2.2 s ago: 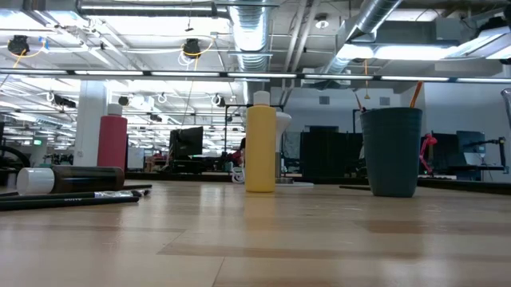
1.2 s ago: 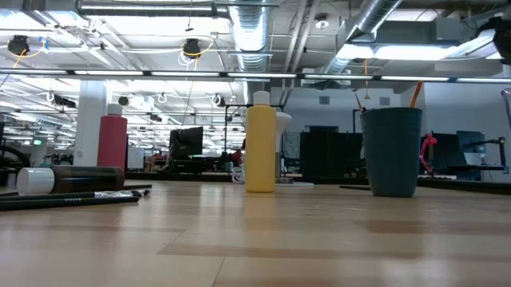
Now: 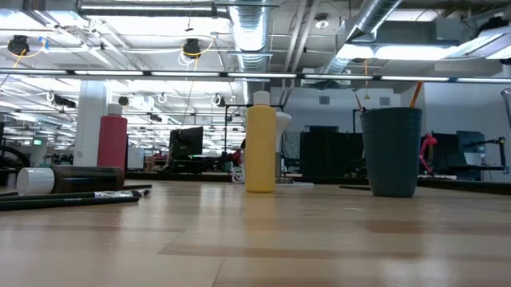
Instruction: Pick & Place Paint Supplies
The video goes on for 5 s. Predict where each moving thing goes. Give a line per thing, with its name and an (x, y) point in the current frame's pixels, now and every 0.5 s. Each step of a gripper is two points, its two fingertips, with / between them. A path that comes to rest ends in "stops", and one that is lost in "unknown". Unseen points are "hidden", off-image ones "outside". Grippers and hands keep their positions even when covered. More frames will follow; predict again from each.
clear plastic container: (508, 112) (502, 128) stops
robot's left gripper: outside outside outside outside outside outside (206, 22)/outside (206, 60)/(201, 30) (177, 74)/(170, 44) outside (153, 39)/outside
robot's right gripper: outside outside outside outside outside outside outside (340, 5)/(340, 5) (332, 11)/(332, 11) (266, 13)/(266, 13) (254, 32)/(254, 32)

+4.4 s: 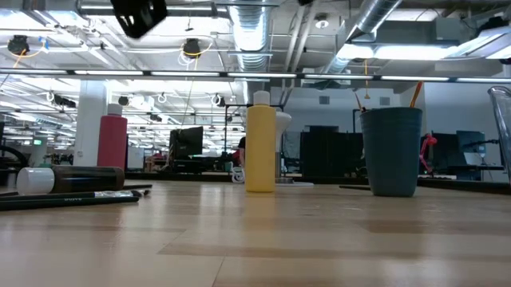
robot's left gripper: outside outside (120, 85)/(109, 63) (36, 119)/(22, 104) outside outside outside outside outside outside outside
robot's right gripper: (299, 5)/(299, 5) (248, 22)/(248, 22) outside outside outside outside outside outside outside (241, 51)/(241, 51) (177, 93)/(177, 93)

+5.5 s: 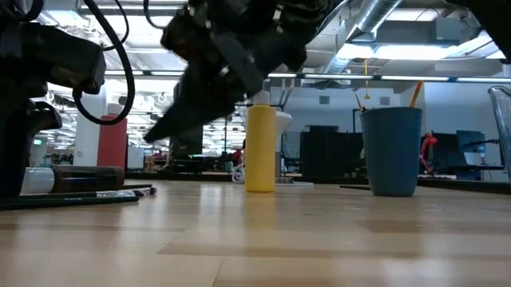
black flat paintbrush: (73, 196) (133, 195) (136, 195) (139, 196) (142, 195) (147, 195) (152, 195) (164, 190) (178, 184) (171, 132) hidden
robot's left gripper: (3, 198)/outside (9, 203)/outside (47, 187)/(32, 185) (106, 104)/(91, 85) (127, 60)/(113, 34) (127, 58)/(114, 32) (121, 100)/(106, 82) (127, 138)/(115, 135) (132, 141)/(124, 139) (132, 85)/(122, 72) (118, 0)/outside
robot's right gripper: (145, 137)/(145, 137) (156, 144)/(155, 144) (188, 168)/(183, 165) (200, 177)/(196, 171) (204, 200)/(201, 194) (212, 221)/(210, 215) (214, 219)/(214, 218) (216, 204)/(216, 204) (230, 187)/(230, 186) (207, 97)/(207, 97) outside

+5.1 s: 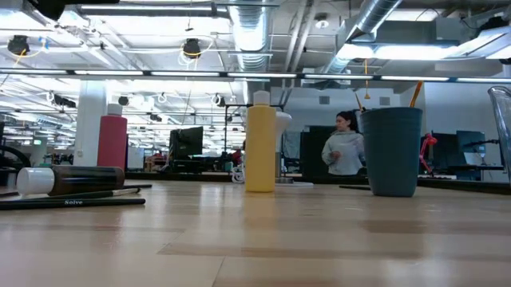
black flat paintbrush: hidden hidden hidden hidden (242, 11) (216, 12) (195, 25) (188, 12) (181, 19) (178, 23) (175, 18)
robot's left gripper: outside outside outside outside outside outside outside (125, 38)/outside (128, 28)/outside (130, 20)/outside (130, 8)/outside
robot's right gripper: outside outside outside outside (251, 4)/(251, 4) (250, 35)/(250, 35) (232, 41)/(232, 41) (224, 23)/(224, 23) (214, 33)/(214, 33) stops

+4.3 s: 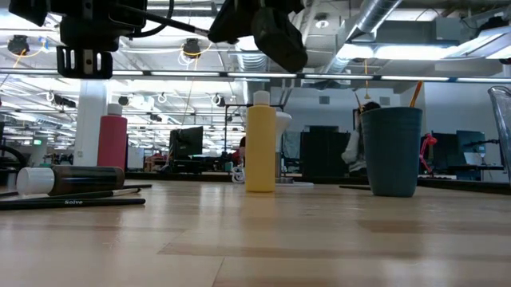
black flat paintbrush: (179, 26) (176, 20) (174, 14) (164, 10) (168, 45) hidden hidden hidden hidden hidden hidden
robot's left gripper: (129, 25)/outside (130, 13)/outside (127, 2)/(127, 2) (132, 35)/(132, 35) (159, 56)/(159, 56) (173, 5)/(173, 5) outside (243, 8)/(243, 8) (264, 10)/(264, 10) (271, 13)/(271, 13) (274, 8)/(274, 8)
robot's right gripper: (213, 38)/(213, 38) (213, 37)/(213, 37) (210, 35)/(211, 31) (205, 10)/outside outside outside outside outside outside outside outside

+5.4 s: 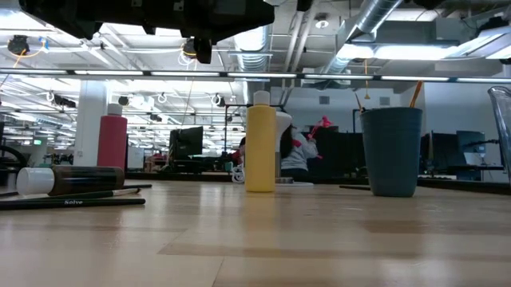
black flat paintbrush: hidden hidden hidden hidden hidden (374, 88) (382, 110) (385, 129) (391, 134) (397, 139) (397, 139)
robot's left gripper: (273, 14)/(273, 14) (272, 22)/(272, 22) (271, 22)/(271, 22) (267, 16)/(268, 15) (263, 43)/(268, 25) (263, 45)/(268, 29) (263, 45)/(268, 31) (264, 48)/(269, 35) (264, 48)/(269, 35) outside (197, 38)/(190, 13)
robot's right gripper: outside outside outside outside outside (360, 54)/(360, 54) (357, 73)/(357, 73) (360, 87)/(361, 88) (359, 54)/(364, 58) outside outside

